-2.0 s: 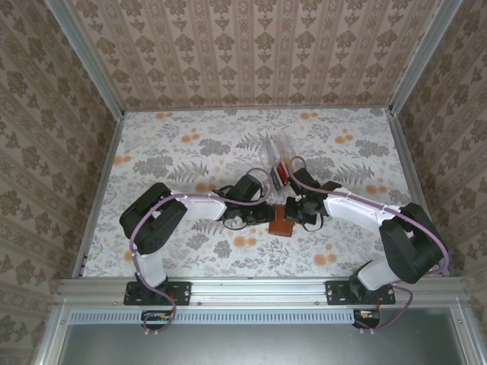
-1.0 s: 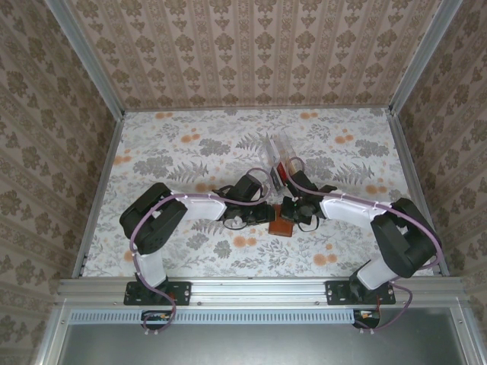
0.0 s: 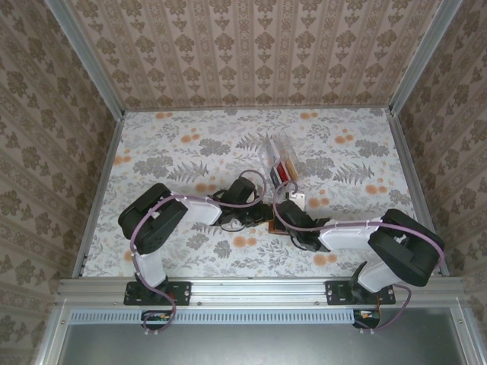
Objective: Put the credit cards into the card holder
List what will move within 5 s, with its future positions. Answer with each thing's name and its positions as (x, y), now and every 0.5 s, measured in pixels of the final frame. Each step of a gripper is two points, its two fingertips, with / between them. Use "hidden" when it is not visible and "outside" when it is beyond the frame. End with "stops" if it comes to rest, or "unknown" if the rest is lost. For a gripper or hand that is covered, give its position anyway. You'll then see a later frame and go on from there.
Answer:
brown leather card holder: (282, 220) (280, 218) (286, 231) (288, 235) stops
robot's left gripper: (270, 220)/(273, 218) (269, 220)/(273, 218) (271, 222)/(274, 220) (269, 226)/(275, 224) (271, 232)/(279, 231) (276, 232)/(282, 232) stops
robot's right gripper: (282, 216)/(282, 216) (281, 215)/(282, 215) (293, 220)/(296, 221) (297, 228)/(301, 229) (296, 234)/(297, 234) (293, 235)/(294, 235) (293, 235)/(294, 235) (292, 234)/(293, 235) (294, 235)/(295, 235) (297, 239)/(298, 240) (294, 237)/(295, 237)

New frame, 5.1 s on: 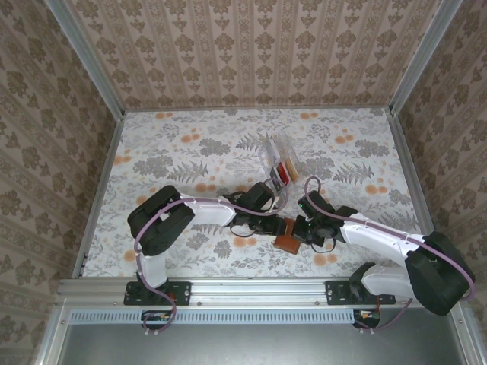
brown leather card holder: (290, 236) (290, 236) (290, 236) (290, 236) (290, 236) (290, 236) (289, 235) (283, 231) stops
robot's left gripper: (278, 234)/(284, 234) (279, 234)/(283, 234) (279, 234)/(283, 234) (279, 233)/(283, 233) (278, 233)/(281, 233) (272, 233)/(275, 233) (265, 235)/(269, 235) (262, 233)/(269, 233) (261, 231)/(269, 231) (180, 181)/(206, 176) (134, 191)/(161, 186)
robot's right gripper: (294, 236)/(295, 237) (294, 236)/(294, 237) (294, 236)/(295, 236) (293, 235)/(294, 236) (293, 237)/(293, 237) (293, 237)/(294, 237) (294, 237)/(295, 237) (284, 228)/(288, 229) (294, 221)/(298, 223) (339, 173)/(366, 181) (333, 169)/(358, 172)

